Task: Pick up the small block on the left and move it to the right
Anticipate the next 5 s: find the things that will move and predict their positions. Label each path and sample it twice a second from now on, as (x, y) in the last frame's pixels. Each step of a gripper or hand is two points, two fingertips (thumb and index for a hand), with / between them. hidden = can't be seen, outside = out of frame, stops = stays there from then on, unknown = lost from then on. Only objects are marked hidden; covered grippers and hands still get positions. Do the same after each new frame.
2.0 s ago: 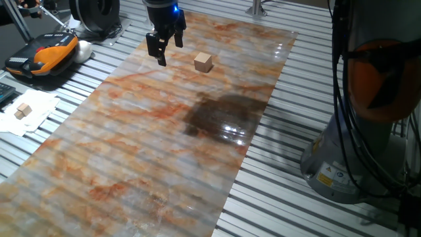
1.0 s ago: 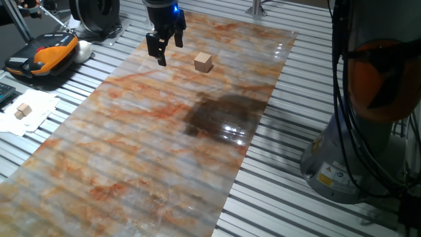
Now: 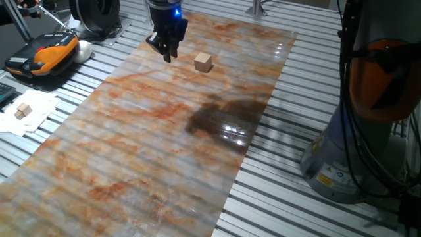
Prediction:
human hand: (35, 5)/(39, 13) (35, 5)/(39, 13) (36, 4)/(40, 13) (38, 3)/(42, 12) (40, 2)/(46, 10) (42, 1)/(51, 6) (44, 0)/(53, 4) stops
gripper: (167, 61)/(175, 55) (171, 58)/(171, 58) (171, 58)/(171, 58) (174, 57)/(174, 57) (182, 51)/(182, 51) (188, 41)/(188, 41) (198, 38)/(198, 38) (200, 36)/(200, 36) (199, 34)/(199, 34) (199, 36)/(199, 36) (200, 38)/(200, 38)

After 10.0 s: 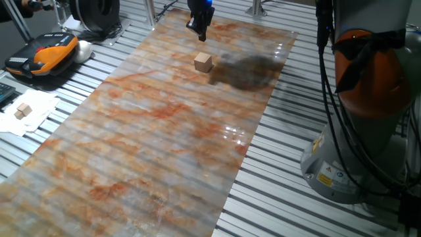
gripper: (202, 40)/(202, 40) (202, 40)/(202, 40) (202, 40)/(202, 40) (202, 40)/(202, 40) (201, 39)/(201, 39) (200, 36)/(200, 36) (199, 37)/(200, 36) (196, 40)/(202, 37) (193, 43)/(204, 35) (193, 43)/(202, 34) (192, 46)/(202, 37)

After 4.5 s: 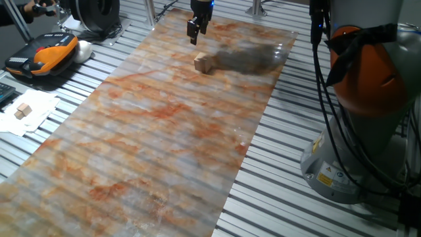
human hand: (39, 5)/(53, 3) (39, 6)/(52, 4) (39, 7)/(52, 5) (39, 8)/(52, 5) (39, 8)/(52, 5) (40, 9)/(53, 6) (41, 11)/(54, 7) stops
gripper: (193, 43)/(202, 34) (192, 46)/(202, 37) (192, 48)/(202, 39) (193, 51)/(201, 41) (193, 51)/(201, 43) (194, 50)/(200, 44) (194, 52)/(200, 45) (193, 55)/(202, 45) stops

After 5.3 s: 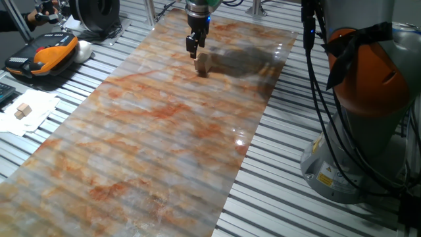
human hand: (42, 13)/(56, 7) (39, 9)/(52, 6) (34, 3)/(43, 4) (31, 1)/(37, 3) (30, 1)/(37, 3) (30, 1)/(36, 3) (31, 1)/(38, 3) (33, 1)/(42, 4) (34, 1)/(44, 5) stops
gripper: (193, 57)/(201, 47) (193, 57)/(201, 47) (193, 57)/(202, 48) (194, 56)/(201, 50) (194, 56)/(200, 50) (194, 57)/(200, 50) (192, 58)/(201, 48) (193, 61)/(202, 52) (194, 63)/(204, 53) (196, 65)/(205, 55) (197, 65)/(206, 56)

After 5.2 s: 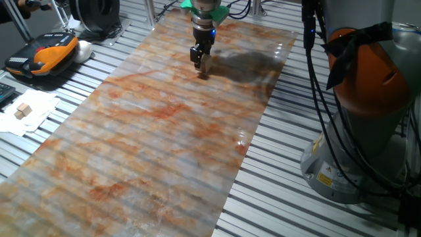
small wooden cube: (203, 63) (203, 63) (202, 63) (202, 63) (202, 63) (202, 63) (202, 63) (201, 63) (199, 62) (195, 60) (190, 56)
gripper: (197, 67)/(206, 57) (197, 66)/(206, 57) (198, 66)/(204, 59) (198, 66)/(204, 59) (198, 65)/(204, 59) (198, 65)/(204, 58) (198, 65)/(204, 58) (197, 65)/(203, 58) (194, 64)/(200, 57) (190, 60)/(197, 54) (184, 56)/(192, 49)

